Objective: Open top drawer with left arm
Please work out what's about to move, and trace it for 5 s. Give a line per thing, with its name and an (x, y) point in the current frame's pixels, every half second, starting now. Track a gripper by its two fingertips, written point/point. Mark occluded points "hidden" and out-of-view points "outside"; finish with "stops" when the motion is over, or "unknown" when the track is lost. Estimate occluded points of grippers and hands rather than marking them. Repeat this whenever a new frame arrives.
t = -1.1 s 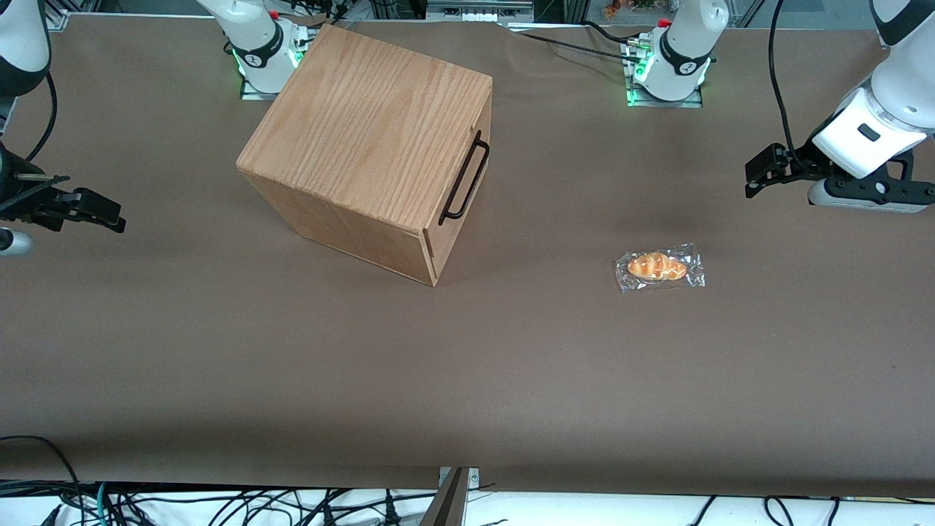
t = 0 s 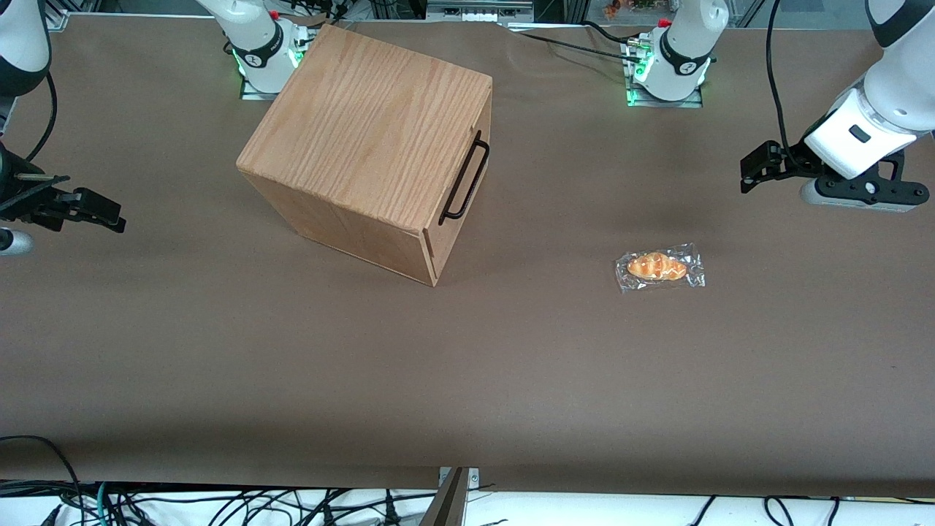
wooden drawer with black handle: (386, 149) (386, 149) (386, 149) (386, 149) (386, 149) (386, 149) (386, 149) (387, 149) (394, 152) (421, 162) (434, 166)
gripper: (745, 187)/(802, 193) (738, 190)/(795, 196) (697, 184)/(753, 195) (596, 180)/(646, 197) (520, 185)/(563, 208) (483, 186)/(522, 210) (468, 182)/(506, 207) (469, 184)/(506, 209) (475, 187)/(513, 210) (506, 199)/(546, 218) (523, 205)/(564, 223)

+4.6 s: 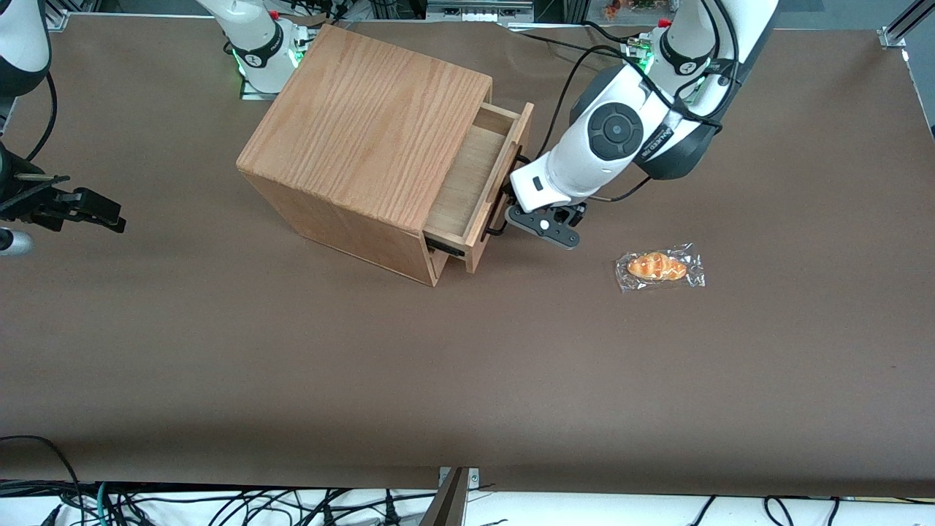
wooden drawer with black handle: (427, 164) (436, 167) (445, 170) (453, 173) (461, 175) (472, 179) (479, 182) (483, 183) stops
gripper: (512, 201)/(552, 219) (525, 206)/(565, 224) (529, 207)/(569, 225) (537, 211)/(577, 229) (545, 213)/(585, 232) (556, 218)/(596, 237) (563, 221)/(603, 240) (568, 220)/(608, 238) (568, 218)/(608, 236) (569, 211)/(609, 230) (577, 197)/(620, 218)

